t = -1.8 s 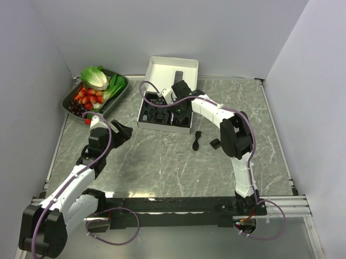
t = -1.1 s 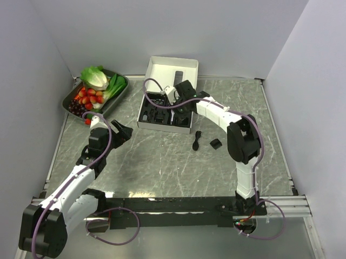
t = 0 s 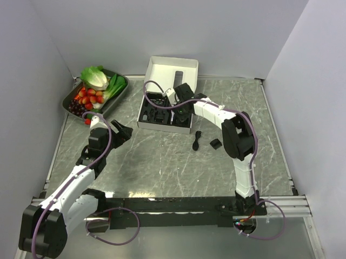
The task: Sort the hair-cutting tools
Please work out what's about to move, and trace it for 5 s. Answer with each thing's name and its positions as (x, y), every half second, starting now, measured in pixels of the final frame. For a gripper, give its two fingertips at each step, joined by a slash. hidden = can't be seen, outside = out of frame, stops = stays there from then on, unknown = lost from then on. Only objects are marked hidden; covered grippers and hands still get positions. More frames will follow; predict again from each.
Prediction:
white clipper kit box with black tray: (168, 96) (168, 96) (168, 96) (168, 96) (168, 96) (165, 96) (161, 103) (161, 114) (157, 120) stops
silver and black hair clipper: (174, 112) (174, 112) (174, 112) (174, 112) (174, 112) (172, 113) (169, 119) (169, 131) (164, 137) (159, 138) (159, 138)
robot's left gripper: (120, 136)/(131, 129) (120, 136)/(131, 129) (123, 128)/(127, 126) (131, 103)/(131, 103) (135, 110)/(135, 110) (139, 117)/(139, 117) (135, 127)/(135, 127) (135, 141)/(135, 141) (133, 145)/(133, 145) (129, 146)/(137, 143) (126, 146)/(135, 143)
robot's right gripper: (180, 119)/(180, 119) (179, 114)/(179, 114) (192, 96)/(192, 96) (208, 114)/(208, 114) (197, 116)/(197, 116) (192, 118)/(192, 118) (188, 127)/(188, 127) (192, 141)/(192, 141) (186, 142)/(188, 142) (189, 136)/(198, 134) (192, 140)/(201, 139)

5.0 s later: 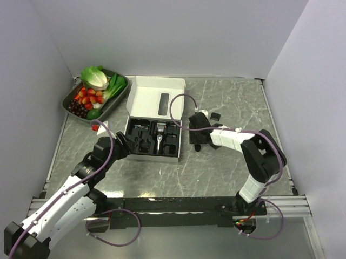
coiled black cable: (198, 142) (196, 140) (162, 113) (141, 121) (139, 126) stops
robot's left gripper: (126, 146)/(135, 143) (126, 146)/(134, 143) (125, 146)/(134, 142) (124, 144)/(133, 141) (124, 145)/(133, 141) (125, 145)/(133, 141) (124, 145)/(133, 141) (124, 144)/(133, 140) (129, 142)/(139, 139) (134, 147)/(144, 144) (139, 151)/(148, 149)
robot's right gripper: (193, 140)/(200, 140) (195, 137)/(195, 137) (161, 115)/(161, 115) (136, 119)/(136, 119) (136, 125)/(136, 125) (135, 128)/(140, 124) (139, 125)/(144, 121) (172, 103)/(183, 100) (214, 122)/(226, 122) (206, 141)/(221, 136) (208, 142)/(221, 134)

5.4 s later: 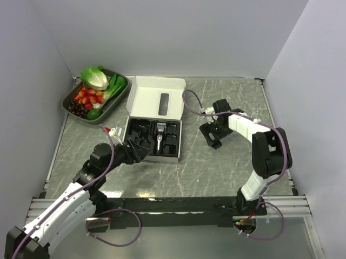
black comb guard: (216, 144) (216, 144) (217, 144) (208, 138) (188, 129) (175, 134) (170, 136) stops
robot's left gripper: (141, 151)/(150, 150) (142, 151)/(151, 150) (142, 151)/(151, 150) (141, 152)/(150, 151) (137, 150)/(147, 148) (132, 151)/(142, 148) stops
robot's right gripper: (209, 144)/(221, 137) (210, 147)/(221, 140) (213, 146)/(220, 141) (209, 141)/(216, 135) (184, 128)/(189, 119) (172, 138)/(174, 129) (170, 142)/(171, 133) (169, 141)/(169, 133) (170, 142)/(170, 132) (170, 142)/(172, 131) (167, 134)/(168, 131)

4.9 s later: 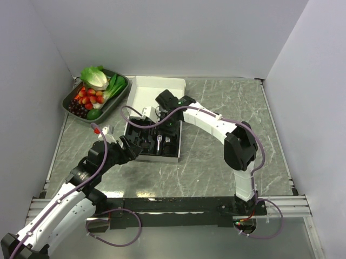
robot's right gripper: (167, 135)/(168, 129) (166, 132)/(166, 132) (169, 137)/(169, 137) (168, 136)/(168, 136) (173, 111)/(177, 107) (204, 102)/(215, 101) (211, 106)/(223, 109) (208, 112)/(220, 116) (209, 113)/(222, 117) stops

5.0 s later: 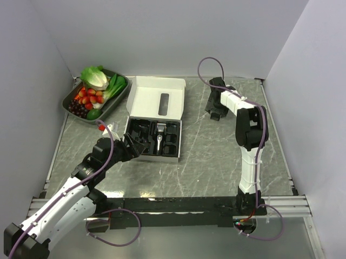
black comb guard: (215, 117) (215, 117) (215, 117) (215, 117) (215, 117) (215, 117) (199, 118) (181, 124) (172, 129) stops
robot's right gripper: (211, 113)/(222, 116) (210, 113)/(223, 117) (211, 114)/(222, 117) (212, 116)/(220, 118) (212, 116)/(219, 118) (212, 117)/(219, 118) (199, 118)/(207, 116) (183, 121)/(188, 116) (172, 126)/(175, 118) (170, 130)/(172, 123) (172, 131)/(174, 123)

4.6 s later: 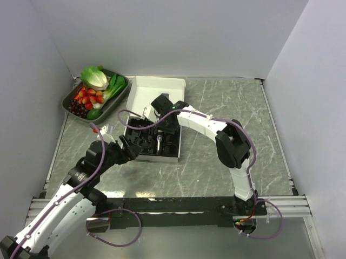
robot's left gripper: (131, 152)/(142, 148) (131, 152)/(142, 148) (131, 152)/(142, 148) (131, 152)/(143, 148) (131, 152)/(143, 148) (131, 151)/(143, 147) (131, 151)/(143, 147) (131, 151)/(142, 147) (130, 151)/(142, 147) (125, 146)/(137, 141) (123, 138)/(123, 138)
robot's right gripper: (171, 131)/(173, 123) (172, 131)/(174, 124) (171, 130)/(173, 123) (171, 130)/(173, 123) (171, 133)/(174, 123) (168, 128)/(172, 119) (170, 124)/(170, 124) (171, 129)/(171, 129) (171, 128)/(171, 128) (176, 120)/(176, 120) (192, 131)/(192, 131)

